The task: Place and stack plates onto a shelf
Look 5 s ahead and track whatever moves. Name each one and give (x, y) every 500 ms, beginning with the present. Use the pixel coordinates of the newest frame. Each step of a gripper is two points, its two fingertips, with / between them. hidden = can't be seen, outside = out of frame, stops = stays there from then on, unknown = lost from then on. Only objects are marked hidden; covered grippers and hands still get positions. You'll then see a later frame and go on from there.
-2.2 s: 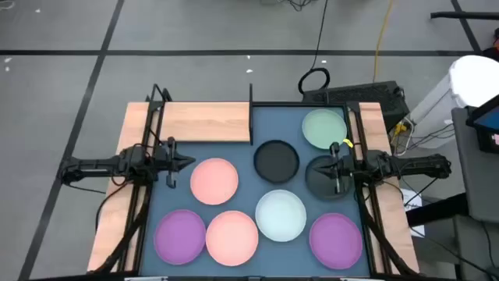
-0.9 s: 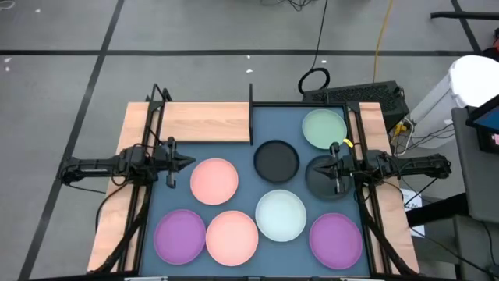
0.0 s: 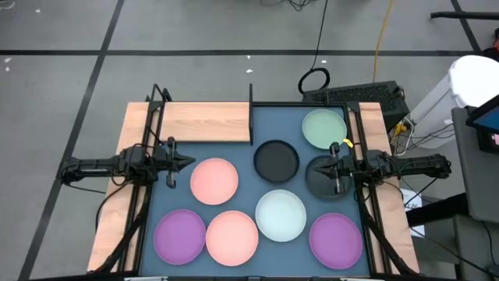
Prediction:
robot's left gripper: (196, 160)/(196, 161) (195, 160)/(195, 161) (195, 160)/(195, 161) (195, 160)/(195, 160) (196, 160)/(196, 161) (195, 160)/(195, 161) (196, 160)/(196, 161) (196, 160)/(196, 161) (195, 159)/(195, 159) (190, 151)/(190, 151) (195, 146)/(195, 146)
robot's right gripper: (312, 171)/(312, 171) (312, 171)/(312, 171) (312, 171)/(312, 171) (312, 171)/(312, 171) (312, 171)/(312, 171) (318, 164)/(318, 164) (319, 144)/(319, 144) (306, 152)/(306, 152) (304, 157)/(304, 157) stops

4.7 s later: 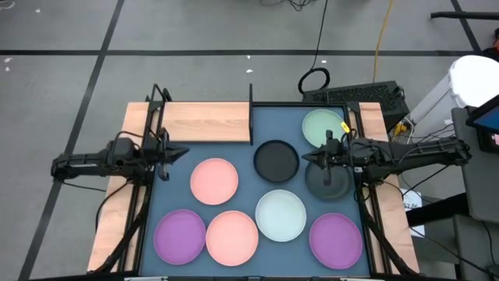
robot's left gripper: (190, 150)/(190, 150) (200, 148)/(200, 148) (211, 154)/(211, 154) (215, 157)/(215, 157) stops
robot's right gripper: (302, 157)/(302, 157) (299, 159)/(299, 159) (296, 161)/(296, 161) (297, 168)/(298, 166) (311, 187)/(314, 185) (320, 197)/(322, 195) (317, 198)/(322, 193) (314, 198)/(320, 191) (320, 196)/(324, 191) (325, 195)/(325, 195) (322, 189)/(322, 189)

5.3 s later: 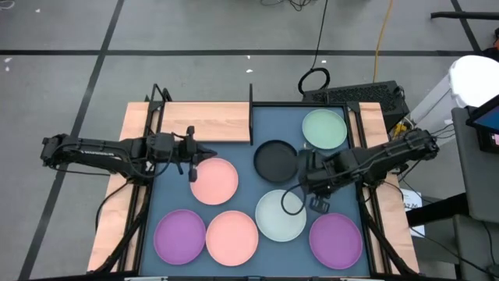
dark gray plate: (321, 172) (296, 182) (271, 192) (261, 198) (260, 201) (258, 215) (257, 216) (255, 218) (252, 211) (249, 202) (243, 191)
robot's left gripper: (217, 153)/(217, 154) (218, 163)/(217, 164) (217, 178)/(217, 181) (231, 190)/(228, 204) (236, 197)/(233, 209) (238, 211)/(233, 221) (235, 224)/(232, 228) (231, 233)/(230, 233) (230, 233)/(230, 234) (232, 224)/(231, 224) (226, 210)/(226, 211)
robot's right gripper: (317, 190)/(317, 190) (295, 190)/(295, 190) (285, 205)/(285, 205) (284, 206)/(284, 206) (283, 207)/(283, 207) (284, 216)/(284, 216) (283, 220)/(282, 220) (275, 225)/(271, 220) (270, 217)/(264, 206) (275, 206)/(272, 189) (290, 198)/(290, 181)

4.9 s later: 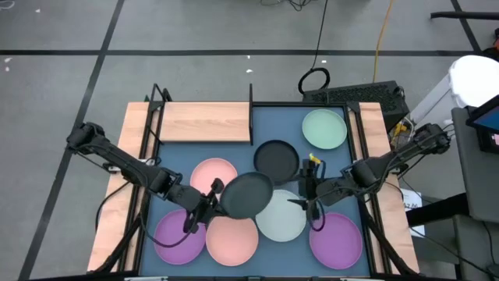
dark gray plate: (246, 195) (228, 172) (211, 150) (199, 134) (186, 117) (183, 115) (182, 117) stops
robot's left gripper: (227, 214)/(227, 214) (217, 191)/(217, 191) (206, 171)/(206, 172) (202, 151)/(202, 152) (194, 133)/(195, 134) (194, 133)/(195, 135) (192, 133)/(193, 134) (191, 133)/(191, 133) (191, 133)/(192, 134) stops

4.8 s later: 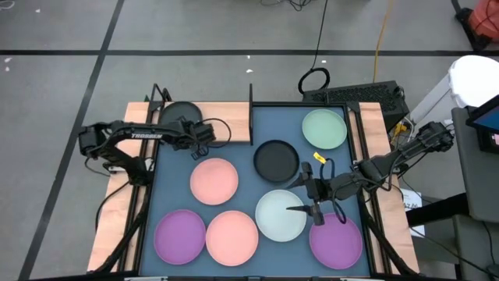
black plate: (276, 162) (276, 162) (276, 162) (276, 162) (276, 162) (278, 158) (281, 153) (284, 147) (277, 141) (250, 131) (226, 119)
robot's left gripper: (191, 136)/(192, 137) (187, 129)/(193, 137) (192, 128)/(200, 137) (201, 140)/(208, 151) (207, 156)/(210, 169) (206, 162)/(209, 175) (206, 162)/(209, 176) (206, 162)/(209, 176) (205, 159)/(208, 172) (196, 153)/(200, 165) (184, 140)/(189, 153)
robot's right gripper: (287, 208)/(284, 191) (287, 208)/(284, 191) (280, 198)/(279, 181) (285, 178)/(288, 163) (292, 181)/(291, 171) (291, 183)/(290, 176) (292, 177)/(292, 172) (290, 172)/(290, 172) (280, 165)/(280, 165) (251, 159)/(251, 159) (223, 146)/(223, 146)

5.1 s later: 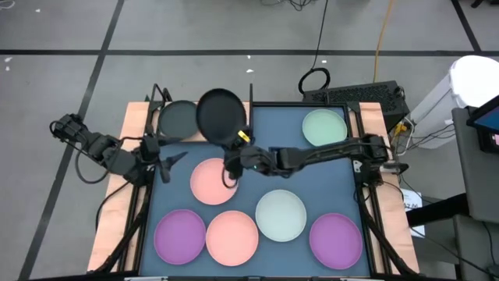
black plate: (221, 116) (216, 117) (220, 116) (226, 114) (231, 115) (232, 117) stops
robot's left gripper: (184, 139)/(189, 152) (184, 138)/(189, 151) (185, 137)/(189, 151) (185, 137)/(189, 151) (185, 137)/(189, 151) (185, 137)/(189, 151) (185, 137)/(189, 151) (185, 137)/(189, 151) (185, 139)/(190, 153) (192, 144)/(196, 158) (194, 134)/(200, 147)
robot's right gripper: (222, 142)/(222, 142) (218, 143)/(218, 143) (219, 138)/(219, 138) (225, 134)/(225, 134) (230, 135)/(230, 135) (230, 136)/(230, 136) (230, 136)/(230, 136) (227, 138)/(228, 135) (234, 142)/(235, 136) (273, 140)/(274, 137) (271, 129)/(271, 129)

